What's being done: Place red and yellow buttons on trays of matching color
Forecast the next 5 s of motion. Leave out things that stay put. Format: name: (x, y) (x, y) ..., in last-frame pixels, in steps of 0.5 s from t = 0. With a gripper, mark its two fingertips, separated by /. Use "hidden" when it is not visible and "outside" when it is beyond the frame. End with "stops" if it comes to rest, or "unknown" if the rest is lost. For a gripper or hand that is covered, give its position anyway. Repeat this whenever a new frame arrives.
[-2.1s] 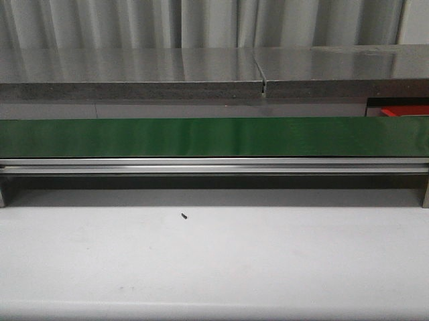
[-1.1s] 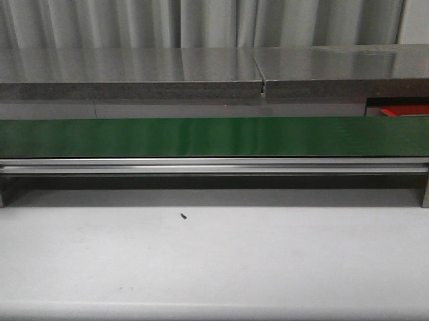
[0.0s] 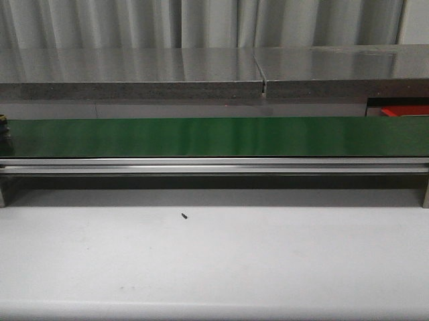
yellow push button with yellow tab: (1, 122) (15, 116) (36, 116) (58, 116) (83, 116) (109, 116) (136, 115) (159, 115) (183, 114) (208, 114) (234, 114)

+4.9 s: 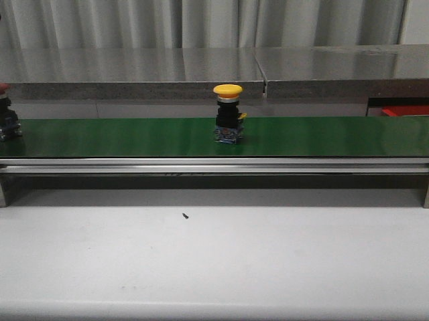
yellow push button with yellow tab: (229, 114) (253, 114) (276, 114) (302, 113) (327, 113) (354, 112) (380, 112) (406, 112) hidden hidden hidden
red push button: (5, 114) (23, 113) (44, 112) (67, 112) (90, 112) (115, 112) (138, 112) (162, 112) (185, 111) (207, 111) (231, 111)
robot's right gripper: outside outside outside outside outside outside outside (406, 86)/outside (426, 115)/outside outside outside

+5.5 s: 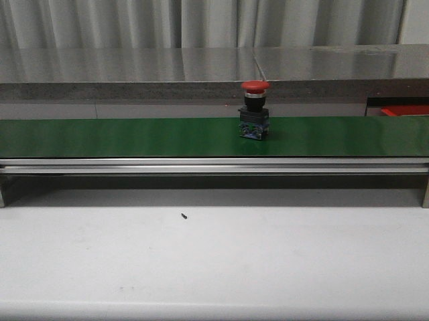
red push button: (255, 110) (278, 110) (303, 110) (327, 110) (351, 109) (384, 89) (421, 59) hidden hidden hidden hidden
robot's right gripper: outside outside outside (391, 80)/(427, 77) (352, 102)/(385, 97) (366, 100)/(386, 97) outside outside outside outside outside

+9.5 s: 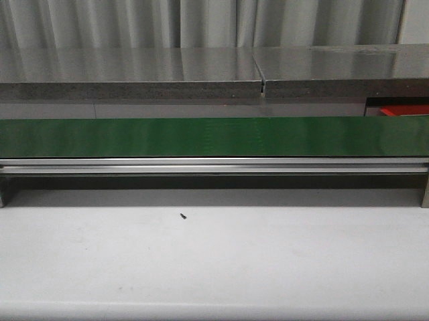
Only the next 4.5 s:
yellow push button: hidden hidden hidden hidden (1, 120) (11, 116) (30, 114) (53, 114) (78, 113) (99, 113)

